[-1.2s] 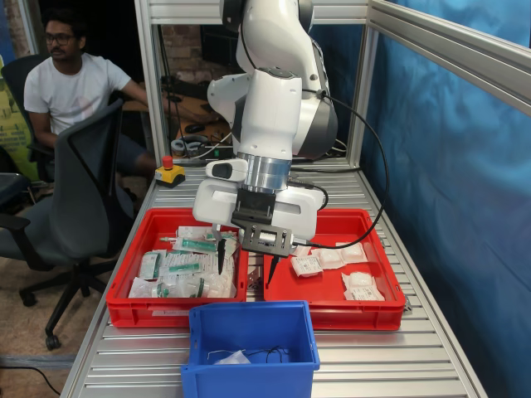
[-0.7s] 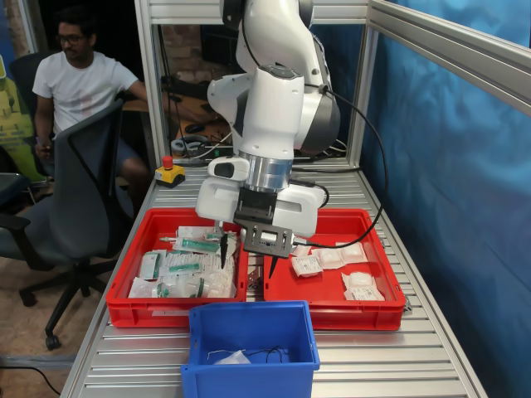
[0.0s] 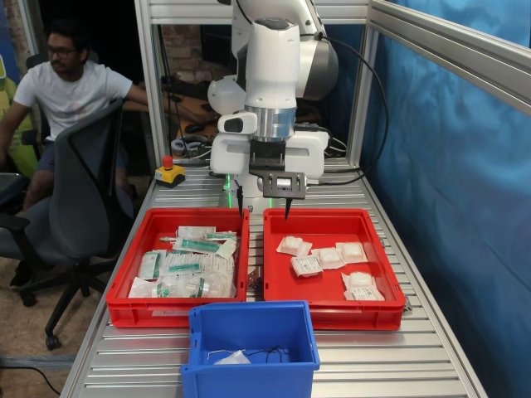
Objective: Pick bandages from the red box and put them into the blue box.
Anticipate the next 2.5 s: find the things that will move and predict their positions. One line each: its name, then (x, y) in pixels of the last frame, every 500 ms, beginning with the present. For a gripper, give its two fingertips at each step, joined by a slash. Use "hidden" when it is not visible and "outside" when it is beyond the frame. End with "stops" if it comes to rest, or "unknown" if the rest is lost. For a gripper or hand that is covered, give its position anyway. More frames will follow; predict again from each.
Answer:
gripper: (242, 208)/(284, 211) (253, 186)/(294, 186) (268, 188)/(307, 187) (268, 188)/(307, 187) (240, 189)/(279, 190) (241, 190)/(280, 191)

